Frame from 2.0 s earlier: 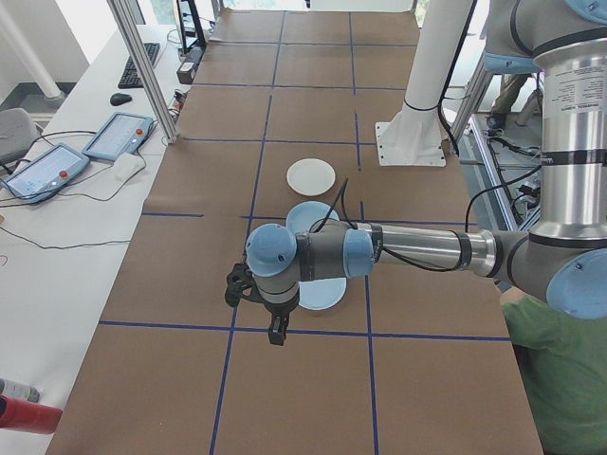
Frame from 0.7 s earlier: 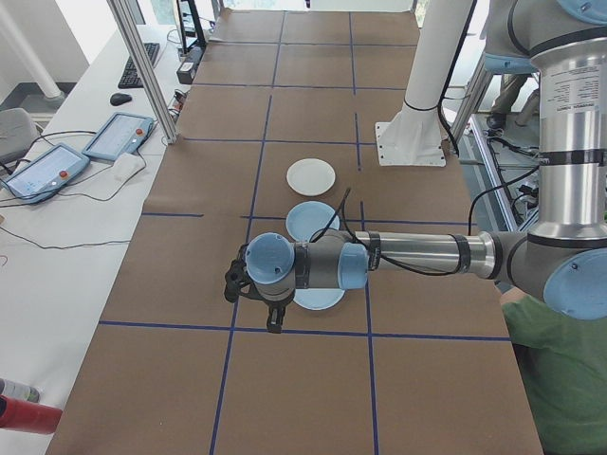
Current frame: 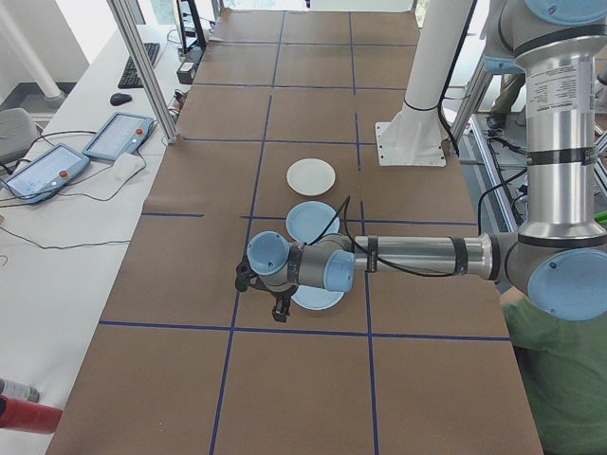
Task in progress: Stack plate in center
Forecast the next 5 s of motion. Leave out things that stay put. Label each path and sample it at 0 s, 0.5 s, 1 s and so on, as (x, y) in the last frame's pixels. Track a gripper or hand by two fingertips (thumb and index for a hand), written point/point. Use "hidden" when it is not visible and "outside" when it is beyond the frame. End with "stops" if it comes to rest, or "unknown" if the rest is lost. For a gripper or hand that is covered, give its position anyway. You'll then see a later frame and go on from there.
light blue plate: (318, 282) (318, 282) (318, 282) (318, 282) (315, 279) (312, 275) (310, 259) (310, 235) (310, 216) stops
robot gripper: (280, 320)/(282, 312) (290, 328)/(292, 314) (301, 334)/(302, 316) (308, 325)/(309, 312) (308, 321)/(309, 309) (305, 318)/(306, 307) (301, 297)/(302, 288) (297, 264)/(298, 257) (295, 237)/(295, 232) (298, 240)/(298, 234) (300, 242)/(301, 235)

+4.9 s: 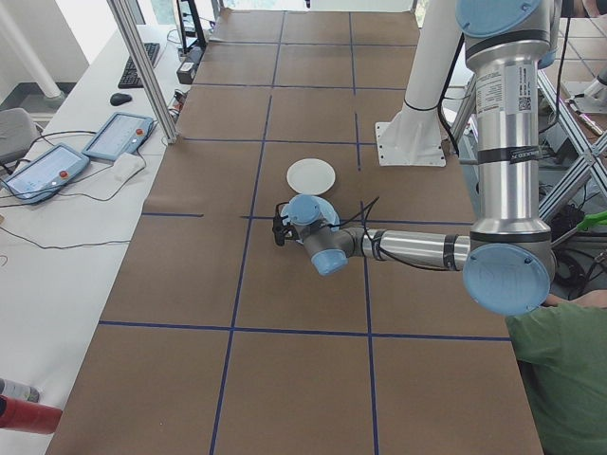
robot gripper: (300, 242)/(301, 235) (301, 243)/(302, 234) (302, 243)/(302, 233) (303, 223)/(303, 213) (304, 198)/(304, 189) (305, 178)/(305, 169) (306, 181)/(306, 172) (307, 183)/(307, 175) stops
human hand: outside outside outside outside outside (547, 288)/(543, 280) (551, 290)/(548, 283) (554, 292)/(553, 285) (558, 292)/(556, 285) (562, 281)/(554, 272) (564, 278)/(557, 269)

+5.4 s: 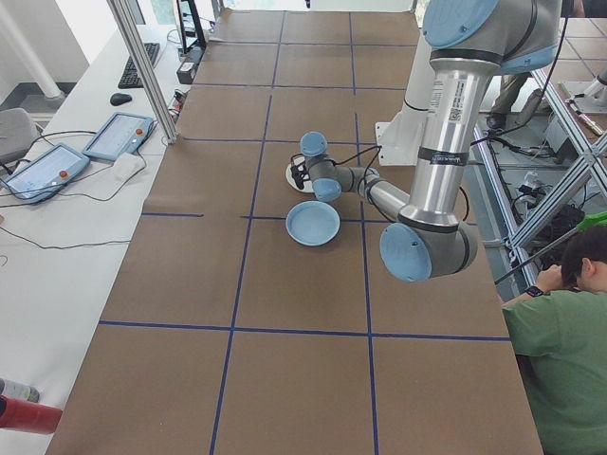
white plate: (309, 175) (311, 173) (312, 173) (313, 185) (314, 198) (314, 208) (313, 216) (312, 222) stops
robot gripper: (306, 185)/(306, 179) (305, 184)/(305, 179) (304, 186)/(304, 180) (303, 202)/(303, 196) (301, 218)/(301, 212) (301, 230)/(301, 224) (301, 237)/(301, 230) (298, 251)/(298, 242) (284, 282)/(286, 273) (271, 313)/(274, 304) (260, 327)/(264, 318)
human hand: (565, 276)/(560, 266) (560, 279)/(555, 271) (555, 282)/(550, 275) outside outside outside outside outside outside outside outside

